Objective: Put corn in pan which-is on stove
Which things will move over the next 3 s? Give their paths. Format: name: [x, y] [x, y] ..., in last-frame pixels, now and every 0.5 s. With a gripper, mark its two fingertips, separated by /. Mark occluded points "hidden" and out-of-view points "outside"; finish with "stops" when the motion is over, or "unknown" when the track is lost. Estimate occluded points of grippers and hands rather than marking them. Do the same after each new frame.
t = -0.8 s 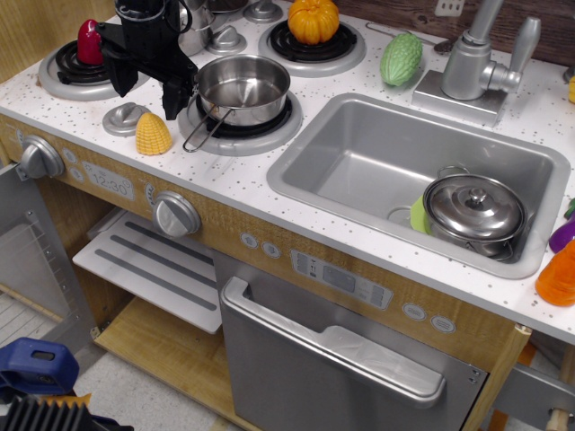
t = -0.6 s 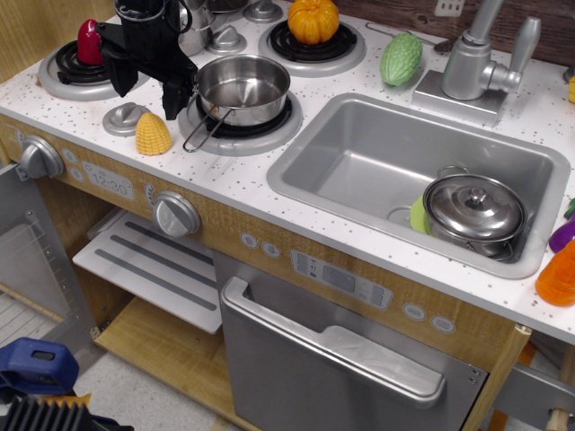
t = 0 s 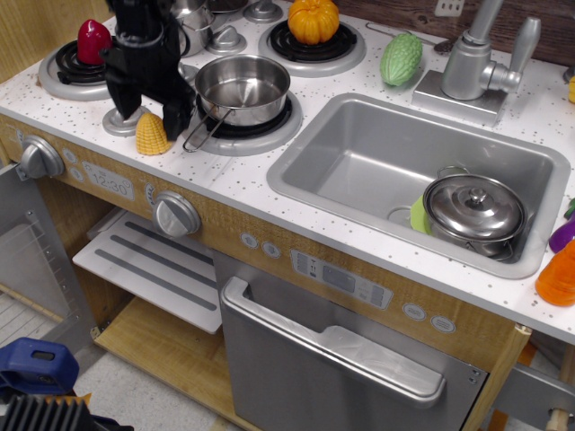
yellow toy corn: [153, 135] [150, 133] [142, 118] [136, 83] [172, 62] [207, 67] [243, 73]
black robot gripper: [127, 119]/[172, 140] [129, 126]/[164, 143] [124, 116]/[154, 132] [119, 79]/[151, 99] [157, 60]/[188, 78] [192, 66]/[223, 82] [226, 71]/[258, 86]

